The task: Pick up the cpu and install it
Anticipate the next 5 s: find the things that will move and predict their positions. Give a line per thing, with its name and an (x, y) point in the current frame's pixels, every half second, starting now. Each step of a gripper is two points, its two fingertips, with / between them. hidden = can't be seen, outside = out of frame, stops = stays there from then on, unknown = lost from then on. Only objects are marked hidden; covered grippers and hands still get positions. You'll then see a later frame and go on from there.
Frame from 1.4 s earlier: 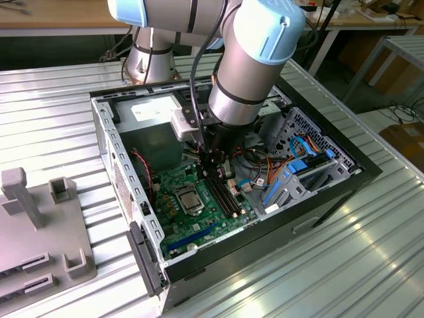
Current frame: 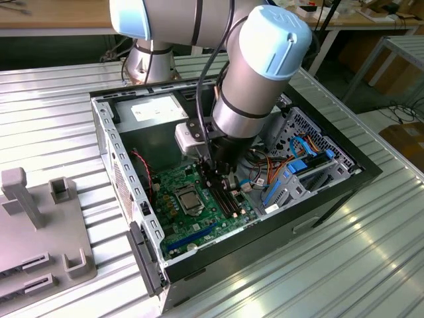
gripper: (206, 186)/(206, 186) (206, 190)/(206, 190) (206, 193)/(206, 193) (207, 197)/(207, 197) (207, 198)/(207, 198) (206, 199)/(206, 199) (206, 200)/(206, 200) (206, 201)/(206, 201) stops

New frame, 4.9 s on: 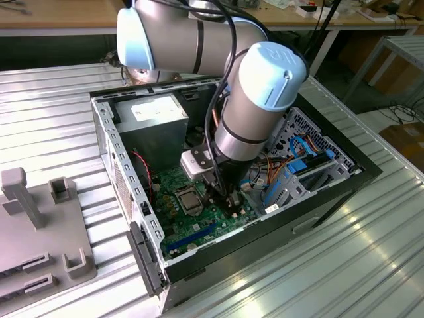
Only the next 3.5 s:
gripper: (208, 203)/(208, 203) (209, 203)/(210, 203) (210, 202)/(210, 202) (209, 200)/(209, 200) (206, 198)/(206, 198) (199, 200)/(199, 200) stops

